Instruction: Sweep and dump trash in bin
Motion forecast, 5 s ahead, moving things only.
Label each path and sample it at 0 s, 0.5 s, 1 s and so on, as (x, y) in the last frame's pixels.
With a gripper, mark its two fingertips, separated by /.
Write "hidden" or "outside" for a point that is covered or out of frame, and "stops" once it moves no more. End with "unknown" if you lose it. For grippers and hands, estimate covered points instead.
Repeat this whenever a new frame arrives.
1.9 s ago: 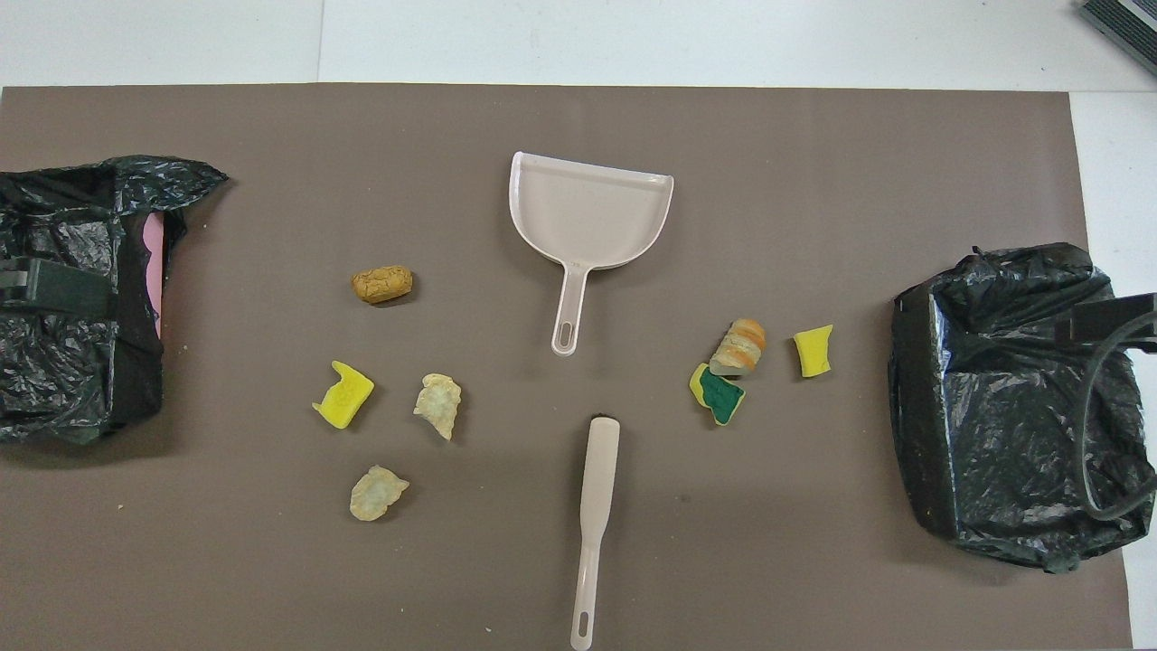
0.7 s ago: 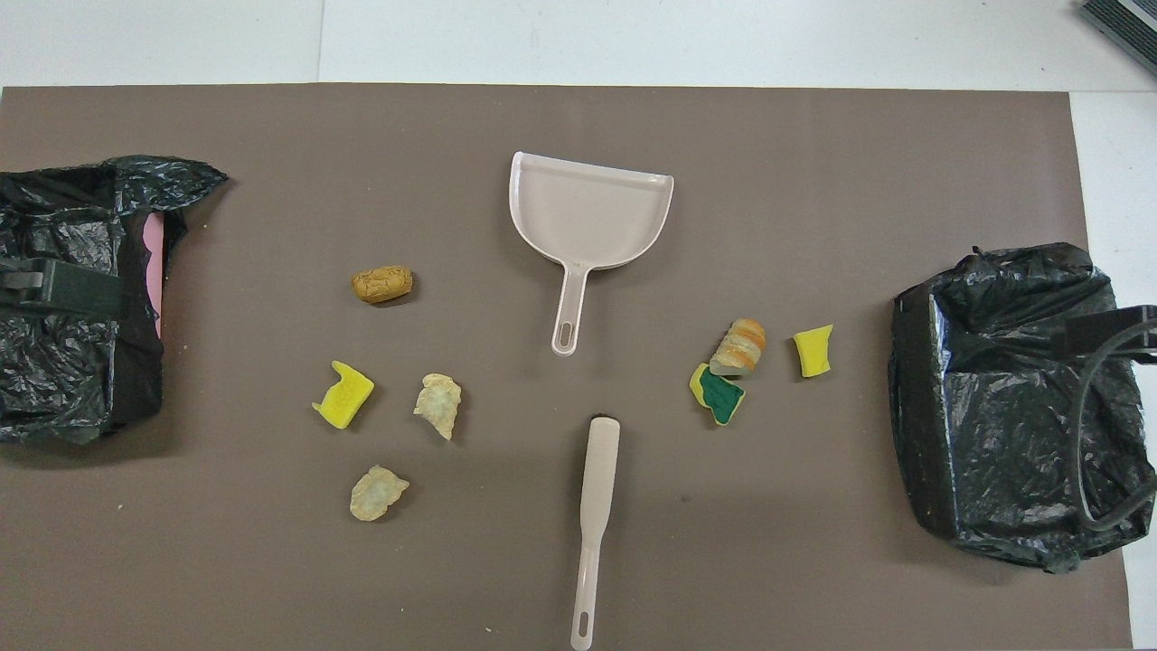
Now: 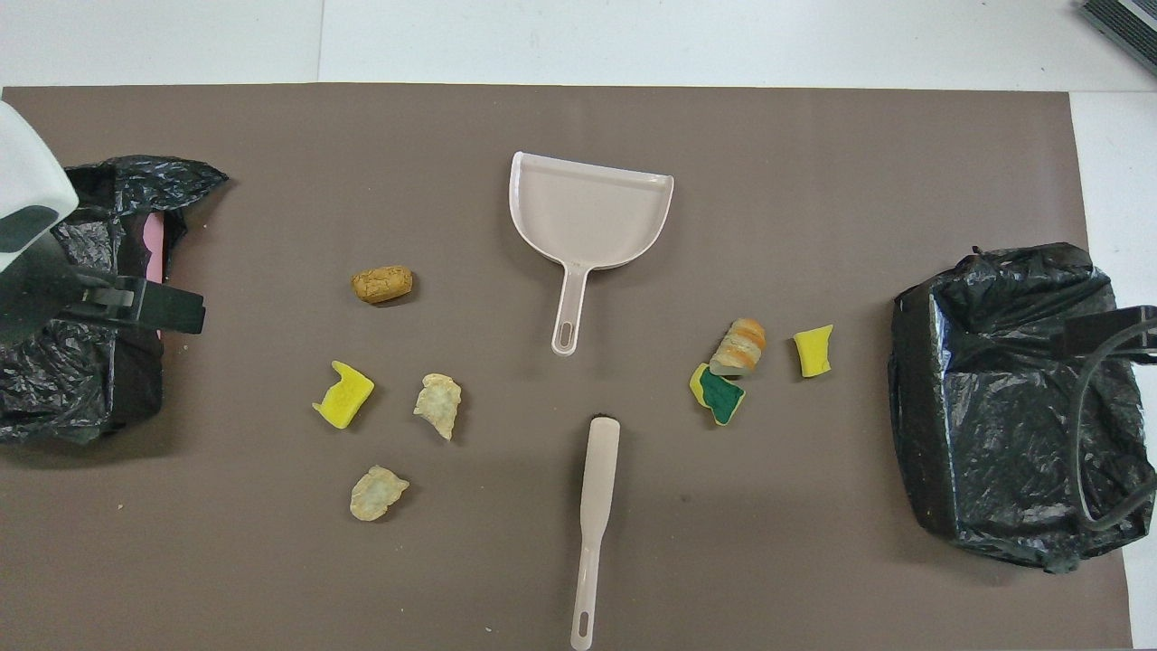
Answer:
pale pink dustpan: (588, 228) (588, 228) (588, 228) (588, 228) (588, 228) (588, 228) (588, 228) (587, 220) (606, 200) (644, 232) (652, 304)
beige hand brush: (595, 524) (595, 524) (595, 524) (595, 524) (595, 524) (595, 524) (595, 524) (600, 527) (584, 520) (503, 488) (405, 459)
robot's left gripper: (193, 318)/(81, 304) (237, 339)/(129, 320) (374, 443)/(280, 407) (536, 514)/(453, 482) (599, 558)/(525, 529) (628, 597)/(561, 567) (634, 608)/(569, 584) (616, 607)/(572, 590) (587, 600)/(567, 594) (517, 557)/(495, 554) (411, 515)/(387, 518)
robot's right gripper: outside/(1060, 347) (1096, 337)/(996, 332) (925, 286)/(844, 291) (782, 261)/(709, 250) (655, 274)/(588, 254) (602, 301)/(535, 288) (603, 305)/(546, 297) (586, 301)/(564, 299) (657, 264)/(637, 272) (756, 289)/(743, 307) (766, 328)/(760, 349)

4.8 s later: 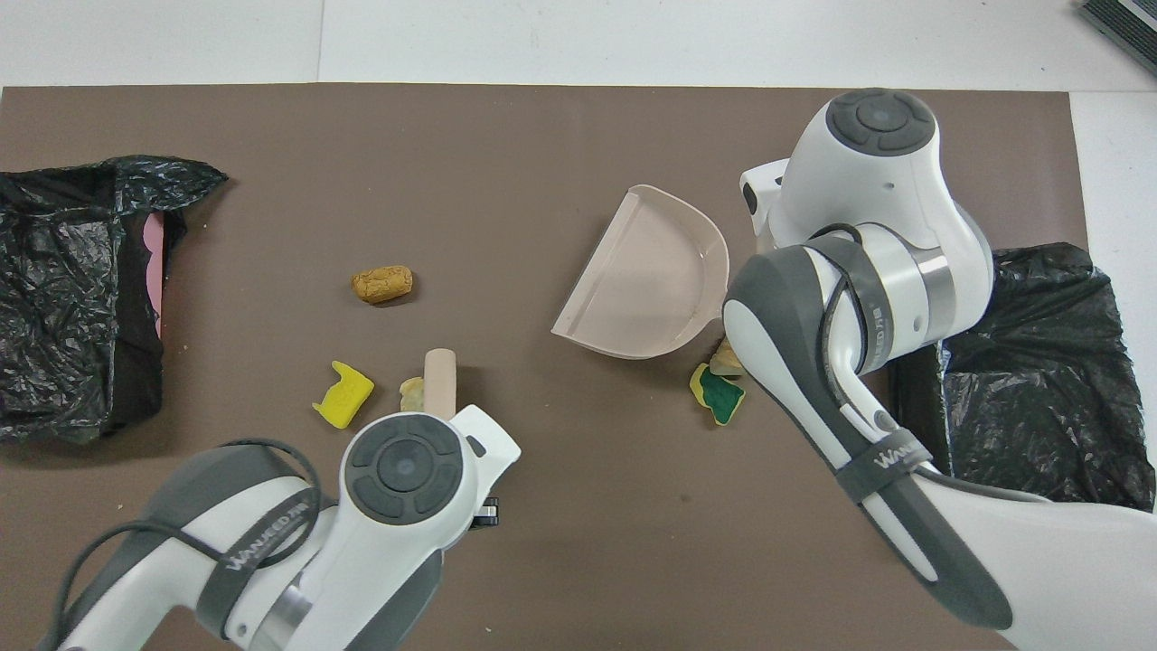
pale pink dustpan: (662, 280) (640, 332) (601, 373) (560, 395) stops
beige hand brush: (439, 463) (367, 454) (314, 461) (315, 486) (353, 510) (370, 497) (408, 445) (469, 439) (450, 409) (373, 339) (327, 290)
notched yellow sponge piece: (344, 394) (344, 394) (344, 394) (344, 394) (344, 394) (364, 380) (418, 341) (477, 332) (479, 320) (474, 297) (477, 293)
tapered croissant piece: (428, 398) (425, 397) (423, 396) (423, 396) (423, 396) (427, 395) (439, 393) (503, 382) (536, 374) (539, 369) (541, 363)
flat pale food scrap: hidden (378, 494) (378, 494) (378, 494) hidden (400, 471) (445, 448) (490, 447) hidden (512, 443) (510, 433)
robot's left gripper: (452, 521)/(428, 522) (383, 508)/(358, 511) (317, 519)/(292, 526) (339, 530)/(316, 540) (405, 587)/(385, 601) (411, 533)/(394, 548) (448, 495)/(429, 505) (502, 508)/(481, 510) (447, 467)/(424, 466) (364, 412)/(343, 409) (288, 333)/(268, 325)
robot's right gripper: (764, 315)/(755, 335) (747, 346)/(742, 369) (704, 378)/(700, 402) (651, 401)/(648, 424) (636, 411)/(632, 434) (636, 411)/(633, 433) (638, 411)/(634, 434) (642, 415)/(638, 438) stops

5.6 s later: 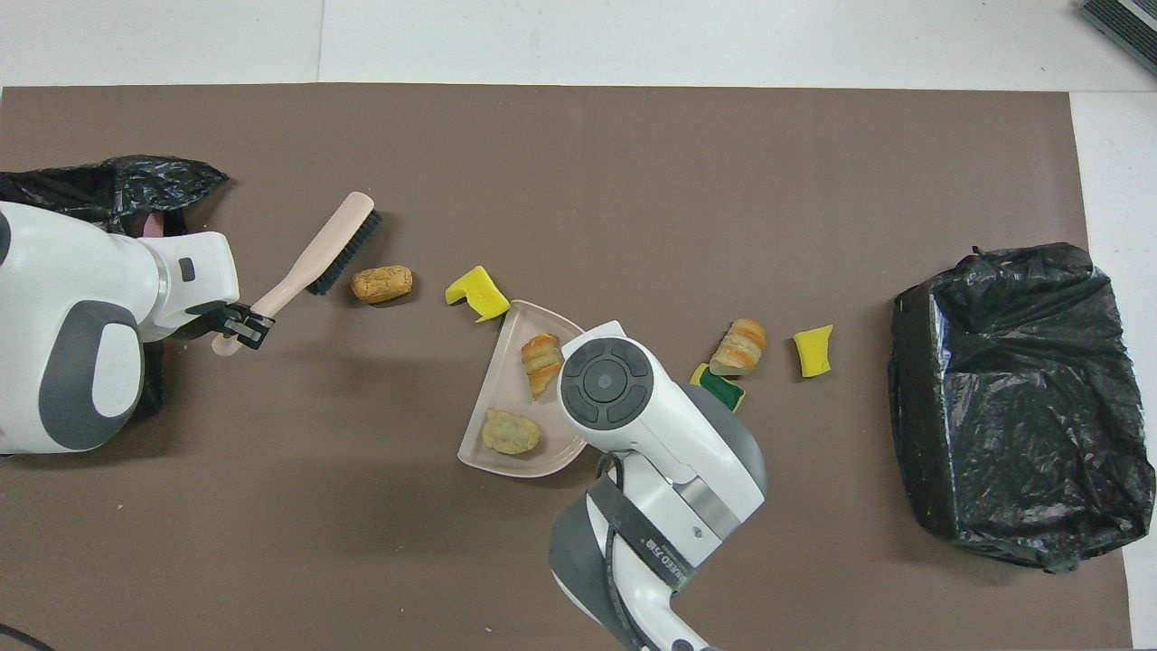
pale pink dustpan: (551, 396) (551, 396) (551, 396) (551, 395) (551, 393) (570, 382) (649, 348) (755, 321) (961, 341) (1117, 406) (1117, 430)
beige hand brush: (304, 269) (366, 300) (438, 356) (477, 386) (475, 374) (478, 377) (490, 402) (508, 440) (542, 517) (549, 538) (548, 541)
brown nugget: (381, 284) (415, 295) (479, 354) (515, 391) (517, 391) (535, 383) (606, 352) (703, 329) (895, 350) (1048, 417) (1043, 443)
notched yellow sponge piece: (477, 293) (477, 293) (523, 325) (550, 348) (550, 349) (569, 340) (642, 304) (741, 274) (931, 288) (1073, 352) (1059, 374)
tapered croissant piece: (541, 363) (541, 363) (551, 372) (560, 379) (564, 379) (586, 370) (665, 335) (768, 309) (963, 327) (1113, 388) (1105, 403)
flat pale food scrap: (512, 430) (512, 430) (520, 438) (527, 443) (529, 442) (550, 434) (627, 404) (732, 384) (932, 412) (1091, 472) (1093, 493)
robot's left gripper: (268, 323)/(250, 313) (330, 357)/(315, 346) (400, 425)/(385, 413) (466, 451)/(447, 442) (479, 436)/(457, 433) (481, 426)/(458, 425) (472, 417)/(449, 416) (521, 504)/(498, 504) (559, 596)/(537, 597) (563, 613)/(541, 614) (564, 617)/(543, 619)
robot's right gripper: (646, 418)/(638, 441) (646, 418)/(639, 441) (647, 417)/(640, 439) (649, 416)/(642, 438) (650, 414)/(644, 436) (656, 409)/(650, 431) (735, 364)/(730, 387) (874, 328)/(869, 354) (1129, 354)/(1128, 384) outside outside

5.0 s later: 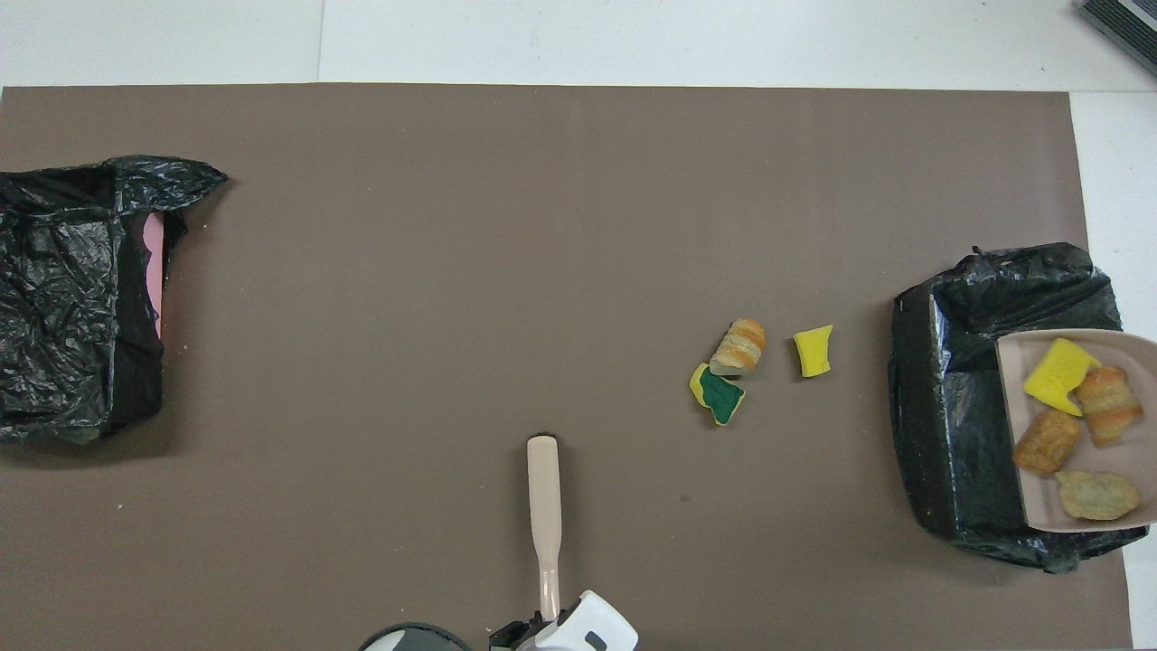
pale pink dustpan: (1117, 430) (1117, 432) (1133, 456) (1090, 431) (930, 332) (750, 249) (620, 211) (553, 220) (529, 227) stops
brown nugget: (1047, 443) (968, 418) (968, 418) (969, 418) hidden hidden (969, 418) stops
notched yellow sponge piece: (1061, 374) (986, 369) (986, 368) (987, 367) hidden hidden (987, 367) stops
tapered croissant piece: (1108, 403) (1005, 409) (1003, 411) (1003, 412) hidden hidden (1003, 412) stops
flat pale food scrap: (1096, 494) (1001, 501) (1010, 503) (1016, 505) (1016, 505) hidden (1016, 505) stops
robot's left gripper: (564, 617)/(543, 619) (570, 595)/(524, 596) (542, 452)/(464, 445) (427, 365)/(333, 354) (292, 320)/(189, 311) (140, 299)/(25, 290) (103, 283)/outside (109, 297)/outside (75, 297)/outside (73, 314)/outside (153, 281)/(43, 271)
robot's right gripper: outside outside outside outside (1067, 402)/(1048, 430) (795, 348)/(771, 362) (637, 308)/(612, 310) (548, 309)/(526, 308) (538, 306)/(502, 302) (586, 283)/(515, 276) (668, 330)/(585, 333)

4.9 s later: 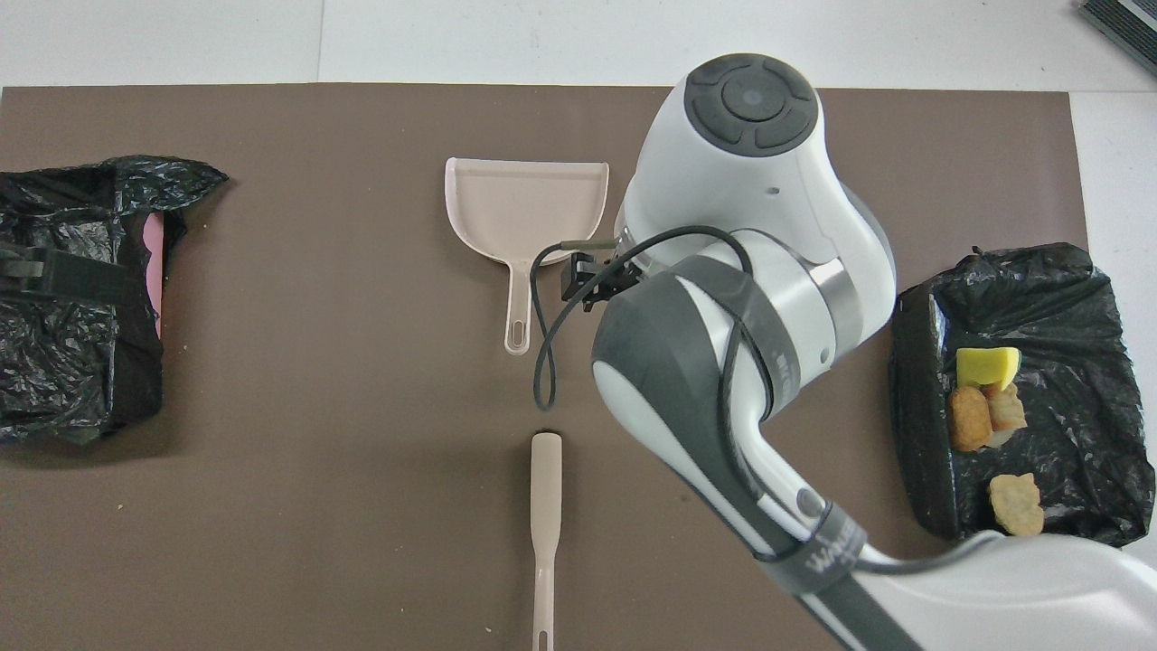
pale pink dustpan: (526, 228) (526, 228) (526, 228) (526, 228) (526, 228) (528, 227) (537, 224) (534, 225) (523, 268) (524, 340) (553, 371)
beige hand brush: (544, 535) (544, 535) (544, 535) (544, 535) (542, 536) (536, 536) (542, 532) (561, 516) (657, 462) (804, 377) (882, 368)
robot's left gripper: (119, 294)/(5, 286) (339, 249)/(250, 239) (455, 253)/(381, 240) (532, 270)/(464, 261) (549, 289)/(484, 281) (545, 298)/(487, 292) (532, 294)/(510, 292) (498, 298)/(477, 288) (454, 322)/(440, 303) (441, 375)/(434, 353) (467, 403)/(462, 381)
robot's right gripper: (672, 298)/(592, 298) (616, 493)/(533, 499) (582, 588)/(509, 591) (582, 594)/(511, 597) (572, 600)/(510, 604) (550, 605)/(529, 607) (554, 602)/(534, 603) (575, 582)/(554, 584) (675, 530)/(653, 532) (835, 436)/(813, 441) (918, 420)/(896, 427)

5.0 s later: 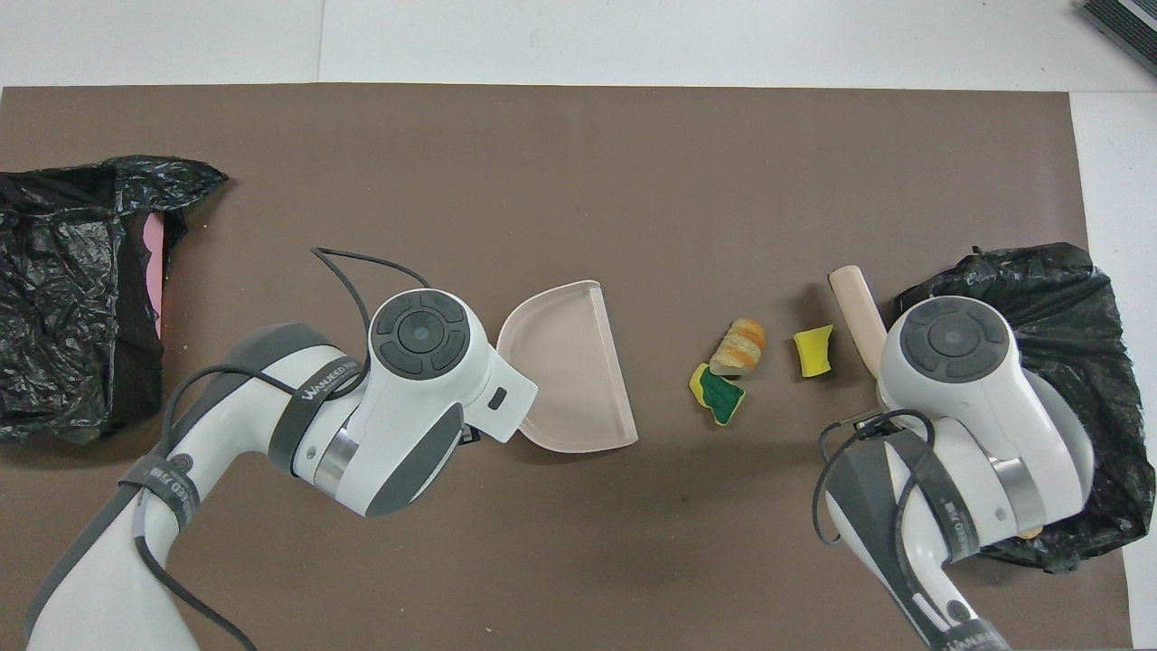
pale pink dustpan: (553, 371) (549, 375) (545, 379) (532, 378) (505, 368) (422, 341) (283, 319) (154, 308) (65, 302) (2, 330) (2, 347)
beige hand brush: (884, 367) (786, 403) (673, 433) (649, 430) (709, 430) (660, 492) (605, 538) (591, 555) stops
striped bread roll piece: (738, 347) (690, 353) (603, 367) (540, 377) (517, 367) (434, 340) (297, 321) (168, 313) (78, 307) hidden hidden
green and yellow sponge piece: (718, 394) (682, 404) (614, 428) (571, 446) (564, 434) (479, 414) (348, 397) (230, 384) (142, 370) (5, 351) (5, 365)
small yellow sponge piece: (813, 351) (745, 371) (630, 398) (563, 408) (554, 397) (472, 373) (339, 353) (213, 342) (125, 331) hidden hidden
robot's left gripper: (468, 403)/(463, 380) (463, 409)/(458, 387) (458, 418)/(453, 395) (452, 414)/(447, 392) (419, 395)/(416, 372) (341, 360)/(340, 335) (163, 350)/(161, 322) outside outside outside outside
robot's right gripper: (919, 419)/(898, 425) (815, 452)/(796, 458) (698, 493)/(680, 498) (656, 498)/(636, 503) (756, 487)/(735, 494) (702, 551)/(681, 554) (597, 620)/(575, 618) (606, 627)/(585, 626) (610, 620)/(578, 621) (640, 569)/(566, 570) (715, 445)/(638, 433)

